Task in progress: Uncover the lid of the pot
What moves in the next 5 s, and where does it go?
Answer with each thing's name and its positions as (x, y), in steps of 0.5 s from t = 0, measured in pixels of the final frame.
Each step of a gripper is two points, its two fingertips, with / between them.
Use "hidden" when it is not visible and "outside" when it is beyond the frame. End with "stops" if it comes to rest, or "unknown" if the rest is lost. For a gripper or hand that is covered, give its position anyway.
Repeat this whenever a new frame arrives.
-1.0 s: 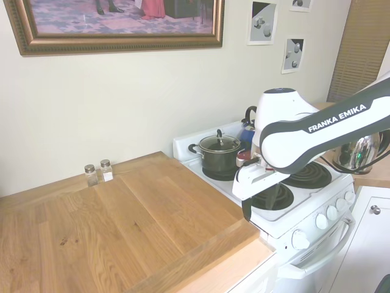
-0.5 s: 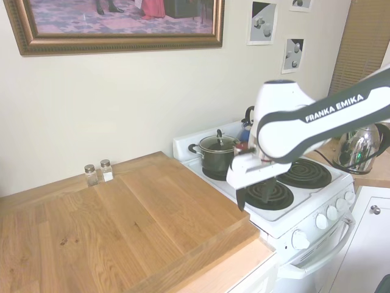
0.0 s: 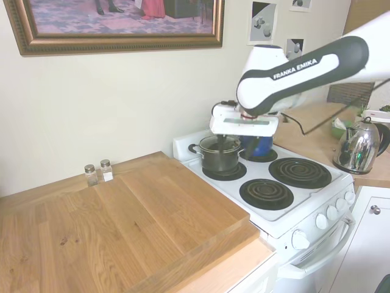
glass pot lid: (219, 143) (219, 143) (219, 143) (219, 143) (218, 143) (217, 143) (210, 142) (202, 142) (194, 142) (195, 170) (197, 199)
robot gripper: (221, 157)/(247, 158) (217, 148)/(239, 150) (212, 138)/(232, 142) (210, 132)/(224, 135) (213, 136)/(220, 137) (215, 136)/(218, 137) (208, 136)/(212, 136) (199, 135)/(204, 136) (191, 134)/(196, 136) (192, 163)/(197, 164) (194, 192)/(199, 192)

